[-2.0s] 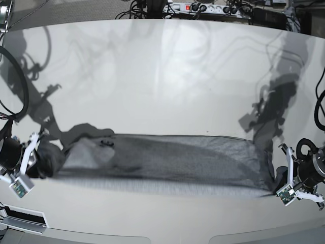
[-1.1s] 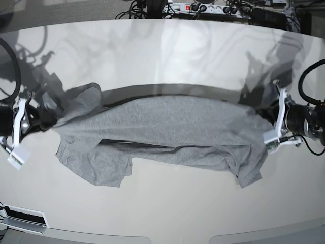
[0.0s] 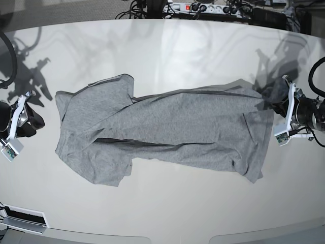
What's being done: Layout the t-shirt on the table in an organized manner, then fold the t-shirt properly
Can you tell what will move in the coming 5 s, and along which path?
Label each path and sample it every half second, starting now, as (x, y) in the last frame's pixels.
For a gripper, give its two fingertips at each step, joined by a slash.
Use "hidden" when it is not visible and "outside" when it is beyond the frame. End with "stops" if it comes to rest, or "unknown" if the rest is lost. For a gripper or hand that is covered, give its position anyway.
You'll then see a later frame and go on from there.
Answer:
robot's left gripper: (279, 106)/(278, 104) (279, 105)/(278, 104) (279, 105)/(278, 104) (279, 106)/(278, 104) (282, 112)/(281, 111) (283, 106)/(283, 106) (290, 98)/(282, 79) (278, 102)/(266, 81) (269, 99)/(257, 79) (267, 96)/(267, 96) (264, 109)/(264, 108)
robot's right gripper: (48, 124)/(40, 133) (99, 90)/(85, 106) (132, 72)/(119, 93) (134, 74)/(121, 90) (125, 88)/(123, 90) (100, 98)/(99, 101) (81, 95)/(79, 98) (91, 88)/(90, 91) stops

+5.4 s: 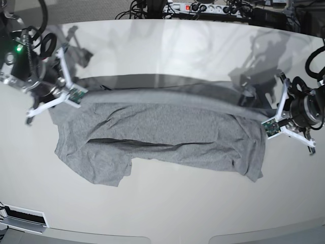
grey t-shirt: (156, 128) (152, 132) (148, 136) (142, 134) (140, 132) stops
robot's left gripper: (281, 125)/(281, 124) (291, 134)/(291, 134) (280, 108)/(280, 107) (255, 124)/(244, 103) (218, 139)/(202, 121) (184, 152)/(168, 136) (175, 132)/(172, 129) (167, 149)/(167, 149) (176, 139)/(165, 129) (170, 137)/(169, 137) (164, 149)/(161, 145)
robot's right gripper: (69, 96)/(68, 98) (46, 100)/(44, 103) (53, 102)/(51, 105) (67, 78)/(66, 81) (73, 78)/(72, 80) (74, 71)/(72, 74) stops

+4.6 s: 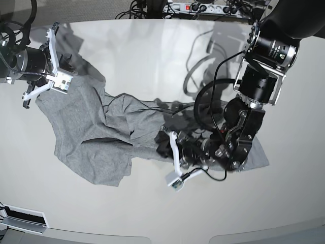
grey t-shirt: (140, 131) (140, 131) (140, 131) (139, 131) (137, 132) (139, 144) (138, 188) (111, 169) (91, 155) (84, 140) (81, 140)
robot's left gripper: (166, 146)/(166, 146) (168, 141)/(159, 131) (169, 126)/(168, 126) (157, 142)/(157, 141) (190, 152)/(190, 152) (231, 135)/(231, 135) outside outside (224, 188)/(224, 188) (164, 167)/(164, 166) (159, 166)/(159, 166)
robot's right gripper: (73, 70)/(72, 73) (73, 70)/(72, 73) (73, 70)/(72, 73) (70, 74)/(69, 76) (41, 107)/(39, 110) (54, 95)/(52, 97) outside (5, 197)/(3, 199) (29, 140)/(27, 142) (66, 36)/(66, 39) (22, 58)/(20, 61)

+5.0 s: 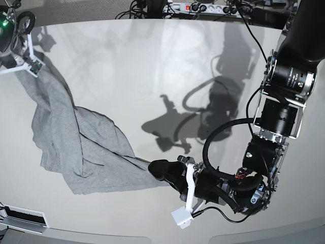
grey t-shirt: (81, 140) (80, 140) (79, 139) (86, 138) (121, 129) (143, 120) (143, 119) stops
robot's left gripper: (159, 166)/(159, 166) (164, 167)/(162, 163) (179, 168)/(174, 162) (220, 170)/(215, 164) (225, 169)/(220, 164) (215, 157)/(210, 152) (196, 147)/(184, 136) (188, 141)/(177, 135) (180, 143)/(180, 143) (186, 157)/(174, 151) (183, 145)/(182, 144)
robot's right gripper: (22, 58)/(20, 61) (0, 89)/outside (41, 146)/(40, 147) (62, 152)/(61, 152) (122, 123)/(121, 123) (152, 114)/(151, 114) (153, 142)/(145, 150) (123, 145)/(115, 152) stops

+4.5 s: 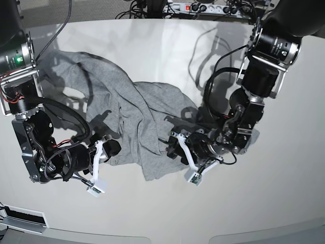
grey t-shirt: (143, 118) (143, 118) (143, 117) (144, 118) (144, 118) (145, 118) (145, 118) (148, 125) (142, 162) (122, 200) (111, 190)
robot's left gripper: (186, 157)/(174, 151) (183, 145)/(182, 144) (166, 169)/(165, 169) (176, 176)/(175, 175) (196, 172)/(196, 171) (195, 172)/(195, 172) (195, 172)/(194, 172) (192, 172)/(192, 171) outside outside outside
robot's right gripper: (123, 146)/(116, 153) (123, 146)/(116, 152) (123, 158)/(115, 164) (110, 153)/(105, 157) (109, 111)/(109, 112) (91, 52)/(85, 66) (87, 51)/(79, 63) (76, 90)/(75, 92) (44, 189)/(43, 190) outside (21, 204)/(20, 206)

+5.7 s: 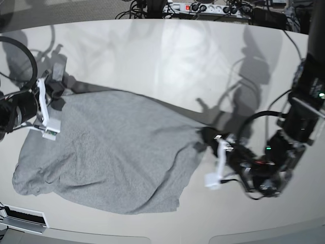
grey t-shirt: (107, 152) (109, 141) (111, 130) (113, 121) (113, 116) stops
robot's left gripper: (211, 135)/(211, 134) (231, 130)/(230, 129) (230, 92)/(229, 92) (237, 103)/(230, 99) (218, 120)/(217, 120) (214, 166)/(209, 164) (200, 162)/(186, 159) (207, 163)/(193, 161) (213, 152)/(205, 151) (212, 138)/(205, 137) (215, 126)/(214, 126)
robot's right gripper: (65, 90)/(64, 92) (66, 63)/(65, 65) (69, 50)/(68, 52) (54, 48)/(50, 57) (61, 63)/(59, 67) (55, 65)/(54, 67) stops

